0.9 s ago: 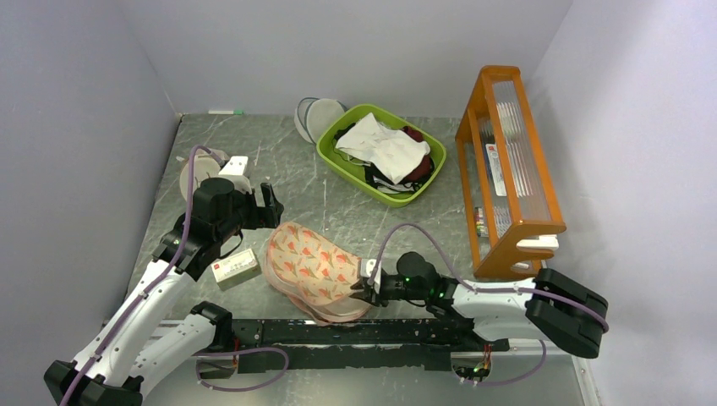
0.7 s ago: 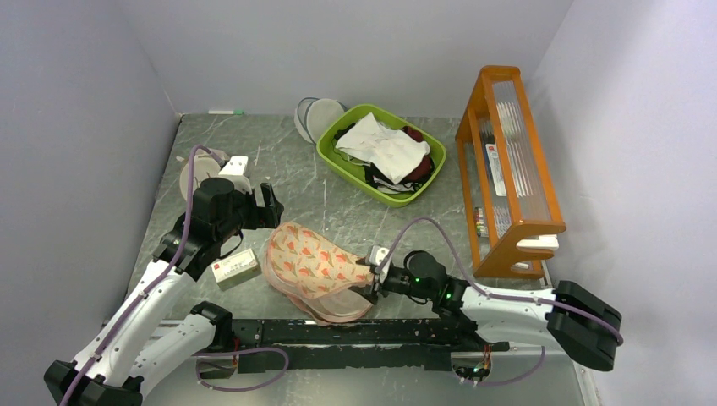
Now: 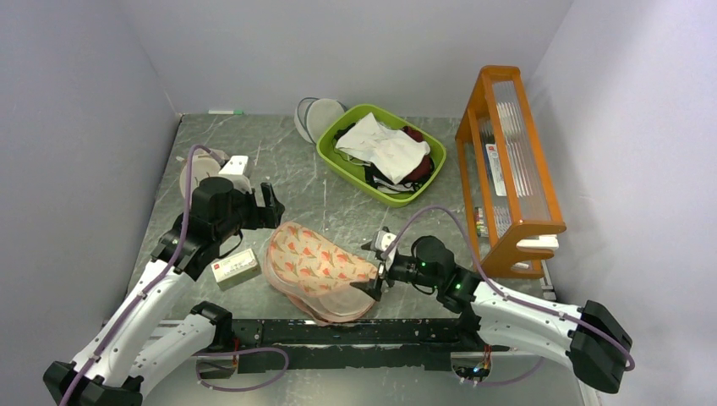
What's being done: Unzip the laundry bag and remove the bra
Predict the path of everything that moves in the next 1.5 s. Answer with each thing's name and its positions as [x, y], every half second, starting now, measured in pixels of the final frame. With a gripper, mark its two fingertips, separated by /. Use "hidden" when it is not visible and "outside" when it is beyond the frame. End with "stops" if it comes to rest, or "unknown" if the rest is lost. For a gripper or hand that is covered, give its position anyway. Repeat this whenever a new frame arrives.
robot's left gripper: [253, 204]/[283, 206] [256, 186]/[287, 187] [247, 108]/[282, 112] [207, 107]/[245, 113]
robot's right gripper: [350, 283]/[360, 248] [344, 239]/[369, 215] [411, 111]/[455, 111] [450, 116]/[495, 118]

